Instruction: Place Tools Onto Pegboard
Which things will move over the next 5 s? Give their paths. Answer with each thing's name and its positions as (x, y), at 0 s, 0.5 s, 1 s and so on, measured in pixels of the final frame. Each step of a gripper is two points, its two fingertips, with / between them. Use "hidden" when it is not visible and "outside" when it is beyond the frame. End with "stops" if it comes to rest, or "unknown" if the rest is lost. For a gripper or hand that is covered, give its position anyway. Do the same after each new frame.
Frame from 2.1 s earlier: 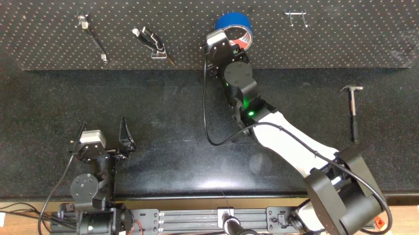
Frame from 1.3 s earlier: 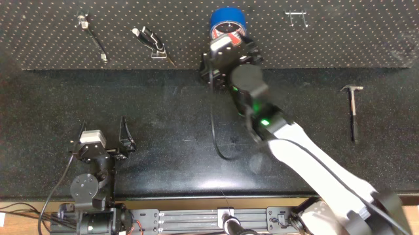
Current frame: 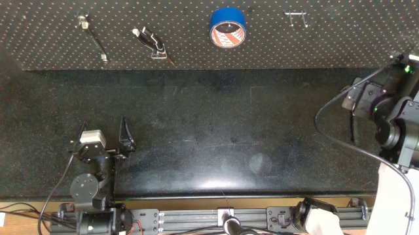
robot's right gripper: (362, 84)/(404, 100) (365, 73)/(406, 89) (364, 91)/(407, 95) (350, 120)/(386, 121) (348, 127)/(380, 130) (348, 132)/(380, 132) (347, 129)/(378, 128) (344, 127)/(375, 127) stops

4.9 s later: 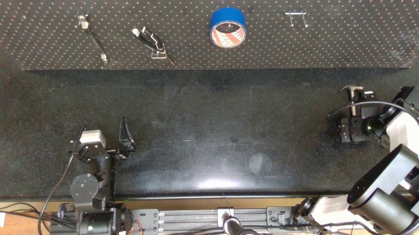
claw hammer with black handle: (353, 112) (353, 112) (353, 112) (353, 112) (353, 112) (353, 111) (353, 109) (352, 107) (351, 91) (350, 65) (319, 59)
robot's right gripper: (344, 128)/(374, 126) (347, 128)/(372, 125) (347, 128)/(370, 126) (352, 128)/(365, 126) (355, 127)/(363, 126) (356, 127)/(361, 126) (358, 127)/(360, 127) (358, 126)/(359, 126) (363, 115)/(365, 115) (348, 77)/(349, 77) (317, 72)/(319, 71)

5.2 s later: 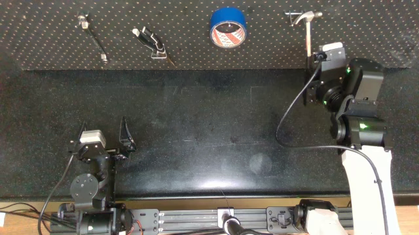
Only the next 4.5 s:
claw hammer with black handle: (307, 56) (304, 54) (301, 50) (293, 33) stops
robot's right gripper: (310, 69)/(312, 69) (309, 64)/(310, 64) (305, 63)/(306, 63) (282, 67)/(315, 60) (287, 64)/(324, 56) (295, 108)/(331, 106) (290, 120)/(325, 117) stops

